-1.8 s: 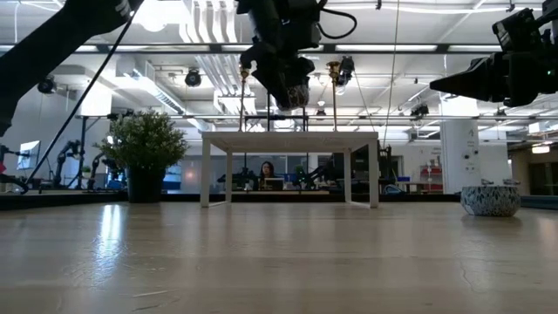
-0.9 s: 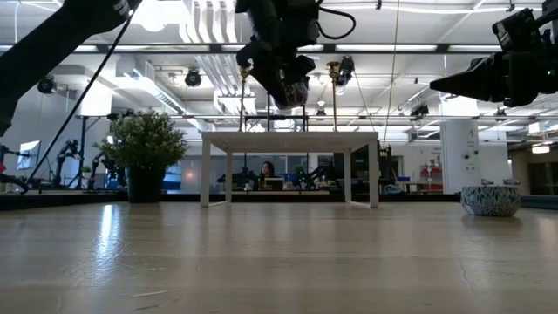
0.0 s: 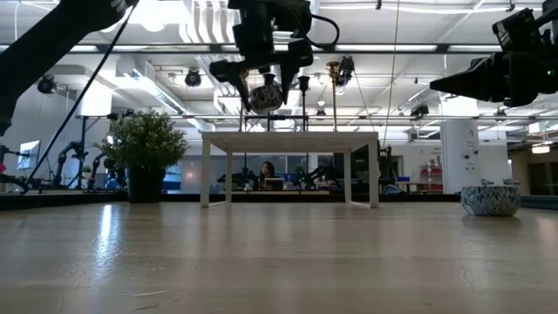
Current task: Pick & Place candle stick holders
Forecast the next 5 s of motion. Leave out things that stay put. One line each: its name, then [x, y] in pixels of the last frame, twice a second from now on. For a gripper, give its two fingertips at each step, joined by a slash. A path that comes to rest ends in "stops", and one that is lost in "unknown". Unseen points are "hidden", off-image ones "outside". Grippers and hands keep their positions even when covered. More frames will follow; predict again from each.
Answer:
dark speckled candle holder: [267, 99] [269, 104] [269, 104] [280, 120] [282, 120] [283, 122] [285, 126] [287, 128] [291, 130] stops
robot's left gripper: [283, 105]/[252, 112] [286, 111]/[256, 118] [287, 110]/[256, 117] [295, 124]/[268, 131] [295, 118]/[271, 125] [301, 128]/[277, 134] [298, 131]/[273, 136] [301, 130]/[275, 136] [306, 127]/[279, 134] [302, 125]/[276, 131] [305, 121]/[278, 128]

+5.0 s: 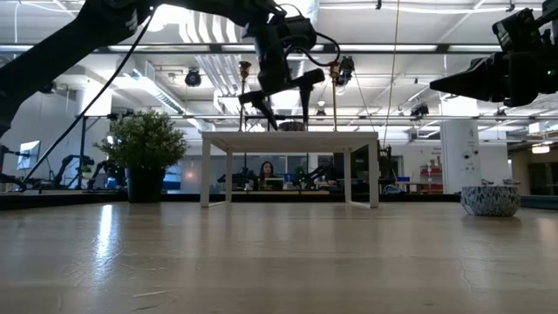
robot's left gripper: [305, 120]/[278, 128] [303, 113]/[276, 121] [307, 54]/[278, 70] outside outside outside outside outside [153, 43]/[141, 31] [144, 90]/[140, 84] [144, 101]/[145, 99]
robot's right gripper: [430, 88]/[430, 88] [430, 88]/[430, 88] [430, 87]/[430, 87] [430, 87]/[430, 87] [430, 87]/[430, 87] [430, 88]/[430, 88] [430, 87]/[430, 87] [433, 47]/[433, 47] [438, 30]/[437, 30] [428, 55]/[428, 55] [466, 88]/[466, 88]

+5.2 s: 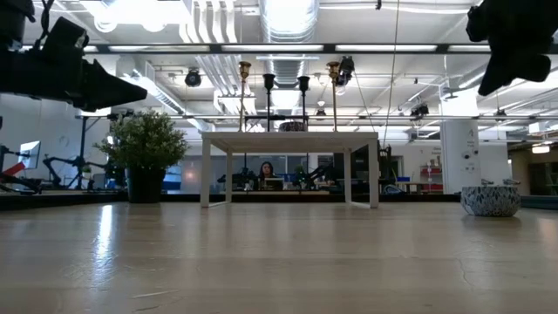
blue-white terrazzo candle holder: [490, 201] [490, 201] [490, 201] [490, 201] [490, 201] [489, 201] [486, 201] [483, 201] [445, 143] [388, 63] [353, 62]
robot's right gripper: [481, 96]/[481, 96] [468, 96]/[468, 96] [478, 132]/[484, 136] [492, 159]/[500, 157] [483, 166]/[488, 168] [493, 188]/[497, 189] [486, 205]/[491, 205] [480, 220]/[486, 219] [448, 183]/[453, 190] [379, 55]/[373, 76] [348, 68]/[347, 80]

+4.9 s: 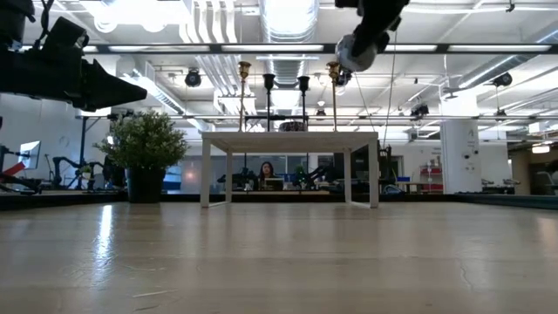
blue-white terrazzo candle holder: [356, 52] [342, 99] [336, 100] [333, 96] [329, 108] [331, 118] [333, 124] [333, 126] [332, 126] [329, 126] [323, 125]
robot's right gripper: [353, 59]/[351, 73] [337, 106]/[343, 113] [326, 107]/[344, 116] [319, 100]/[342, 110] [316, 117]/[339, 125] [319, 121]/[342, 128] [319, 133]/[342, 138] [318, 132]/[342, 138] [317, 132]/[342, 138] [315, 130]/[343, 137] [312, 109]/[339, 120]

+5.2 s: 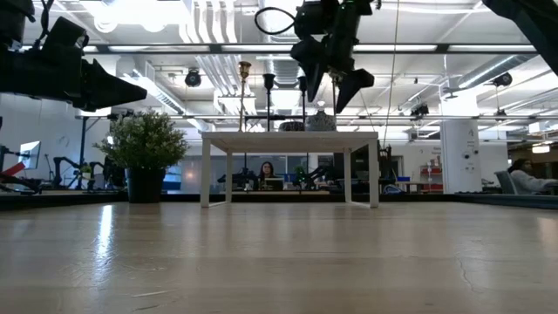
robot's right gripper: [311, 103]/[338, 115] [318, 66]/[342, 80] outside/[358, 2] outside outside outside outside outside outside outside outside

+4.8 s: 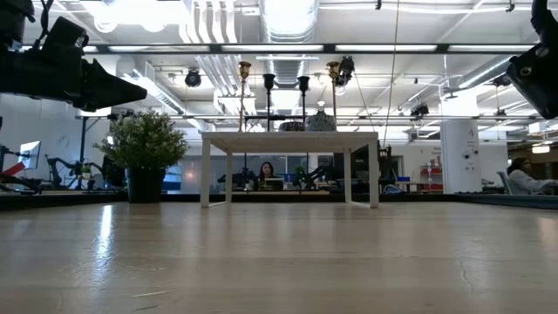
orange speckled candle holder: hidden hidden hidden [335, 171] [246, 178] [218, 197] [206, 200] stops
robot's right gripper: outside outside outside [302, 170]/[320, 191] [229, 190]/[244, 202] [200, 204]/[214, 208] [197, 203]/[216, 203] [270, 114]/[276, 113] [318, 61]/[323, 78] [356, 98]/[355, 112] [398, 117]/[392, 128]

